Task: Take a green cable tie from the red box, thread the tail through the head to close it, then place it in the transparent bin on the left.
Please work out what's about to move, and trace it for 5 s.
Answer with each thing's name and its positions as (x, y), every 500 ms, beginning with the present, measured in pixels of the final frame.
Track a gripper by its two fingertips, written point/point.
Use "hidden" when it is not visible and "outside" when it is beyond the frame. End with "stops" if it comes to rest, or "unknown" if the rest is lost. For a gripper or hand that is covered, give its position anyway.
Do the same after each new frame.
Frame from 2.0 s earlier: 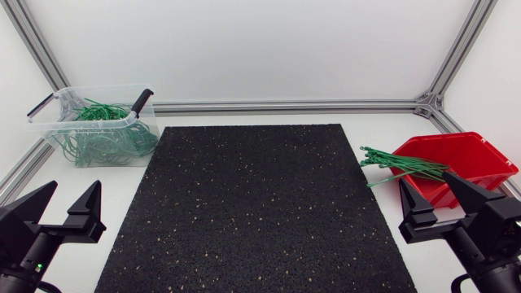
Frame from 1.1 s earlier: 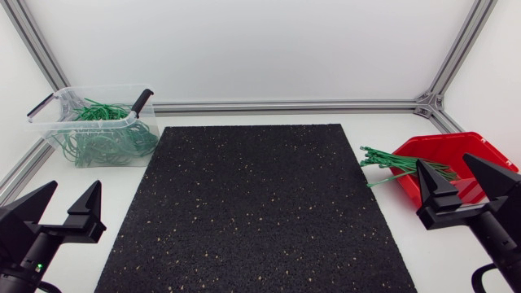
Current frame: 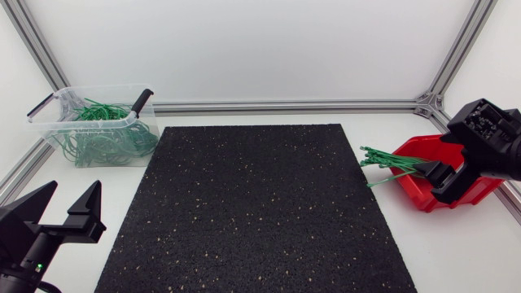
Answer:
green cable tie: (409, 173) (409, 173) (409, 173) (409, 173) (409, 173) (409, 174) (414, 166) (423, 149) (385, 174) (346, 200) (309, 212)
robot's left gripper: (58, 182)/(105, 182) (58, 182)/(105, 182) (58, 182)/(104, 182) (58, 182)/(104, 182) (58, 182)/(105, 182) (58, 182)/(105, 182) (58, 182)/(105, 182) (58, 183)/(105, 183) (58, 183)/(105, 183) (65, 197)/(109, 195) (61, 169)/(103, 177)
robot's right gripper: (409, 168)/(438, 139) (401, 201)/(416, 171) (391, 207)/(399, 175) (382, 202)/(388, 173) (379, 192)/(383, 175) (383, 180)/(383, 178) (386, 179)/(386, 179) (394, 135)/(394, 135) (363, 147)/(363, 147) (303, 185)/(303, 185) (269, 177)/(269, 177)

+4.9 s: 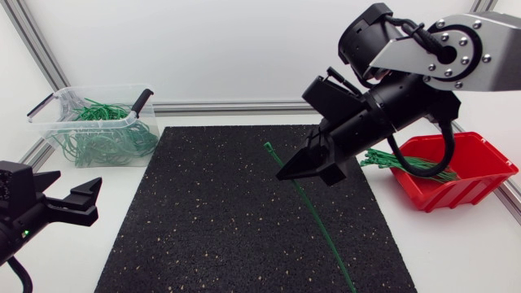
green cable tie: (313, 212) (293, 216) (283, 212) (282, 204) (272, 206) (263, 202) (259, 206) (258, 208) (260, 207) (259, 206) (248, 205)
robot's left gripper: (62, 173)/(106, 180) (92, 162)/(128, 175) (160, 117)/(163, 147) (207, 113)/(201, 134) (231, 128)/(226, 148) (242, 131)/(238, 147) (245, 137)/(242, 147) (248, 140)/(247, 146) (249, 140)/(248, 144) (249, 140)/(248, 142) (248, 139)/(248, 140)
robot's right gripper: (275, 180)/(275, 180) (256, 181)/(256, 181) (251, 176)/(251, 176) (252, 166)/(252, 166) (243, 160)/(243, 160) (235, 153)/(235, 153) (231, 160)/(231, 160) stops

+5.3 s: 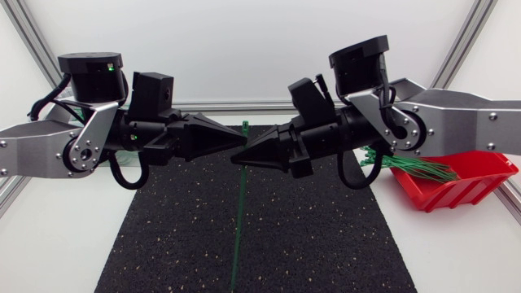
green cable tie: (241, 204) (238, 197) (231, 190) (222, 184) (216, 177) (200, 182) (195, 185) (199, 188) (204, 193) (210, 195) (222, 192)
robot's left gripper: (248, 140)/(248, 141) (243, 133)/(243, 133) (233, 121)/(233, 121) (225, 110)/(225, 110) (216, 106)/(216, 106) (204, 107)/(204, 107) (204, 106)/(204, 106) (208, 113)/(208, 113) (214, 117)/(214, 117) (219, 120)/(219, 120) (218, 122)/(218, 122)
robot's right gripper: (228, 163)/(228, 163) (234, 173)/(236, 168) (258, 190)/(263, 164) (279, 190)/(285, 155) (277, 163)/(281, 120) (250, 149)/(245, 104) (223, 179)/(205, 145) (210, 222)/(189, 201) (199, 251)/(188, 244) (198, 252)/(197, 251) (200, 233)/(200, 233)

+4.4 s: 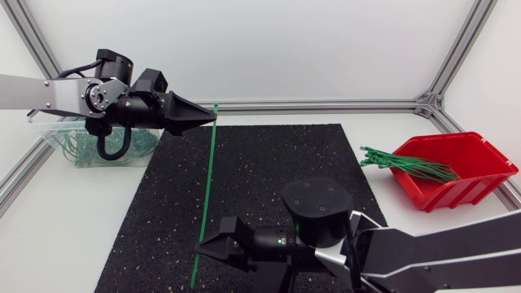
green cable tie: (208, 195) (220, 192) (228, 198) (229, 217) (231, 236) (235, 233) (232, 215) (232, 211) (235, 213) stops
robot's left gripper: (218, 119)/(218, 119) (217, 117)/(217, 117) (223, 137)/(223, 137) (235, 144)/(235, 144) (235, 155)/(235, 155) (237, 165)/(237, 165) (220, 153)/(220, 153) (215, 147)/(215, 147) (220, 164)/(220, 164) stops
robot's right gripper: (196, 249)/(194, 247) (196, 238)/(196, 238) (206, 249)/(206, 249) (217, 285)/(217, 285) outside (223, 250)/(223, 250) (214, 208)/(214, 208) (215, 200)/(215, 200) (220, 194)/(220, 194) stops

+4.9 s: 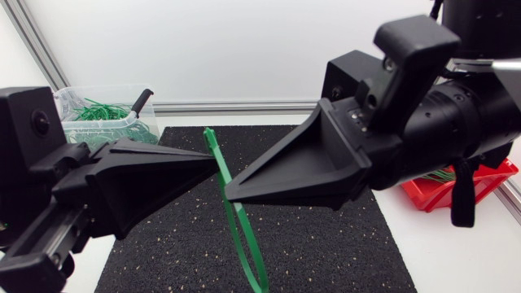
robot's right gripper: (220, 195)/(220, 195) (222, 200)/(222, 200) (224, 200)/(224, 200) (222, 198)/(222, 198) (220, 202)/(220, 202) (223, 196)/(223, 196) (223, 197)/(223, 197) (223, 199)/(223, 199) (221, 197)/(221, 197) (221, 196)/(221, 196) (222, 174)/(222, 174)

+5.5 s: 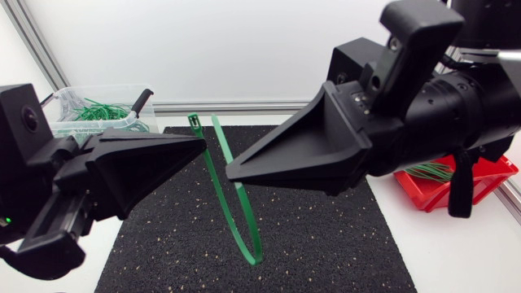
green cable tie: (230, 191) (227, 196) (225, 201) (225, 202) (230, 206) (238, 219) (244, 223) (246, 219) (251, 218) stops
robot's left gripper: (207, 144)/(207, 144) (210, 152)/(210, 152) (211, 155)/(211, 155) (212, 156)/(212, 156) (220, 162)/(220, 162) (227, 181)/(227, 181) (229, 188)/(229, 188) (234, 189)/(234, 189) (242, 192)/(242, 192) stops
robot's right gripper: (221, 174)/(221, 174) (217, 177)/(217, 177) (210, 187)/(210, 187) (207, 191)/(207, 191) (210, 188)/(210, 188) (216, 182)/(216, 182) (228, 156)/(234, 172) (231, 143)/(237, 162) (233, 144)/(237, 160) (230, 155)/(234, 167) (227, 167)/(228, 170)

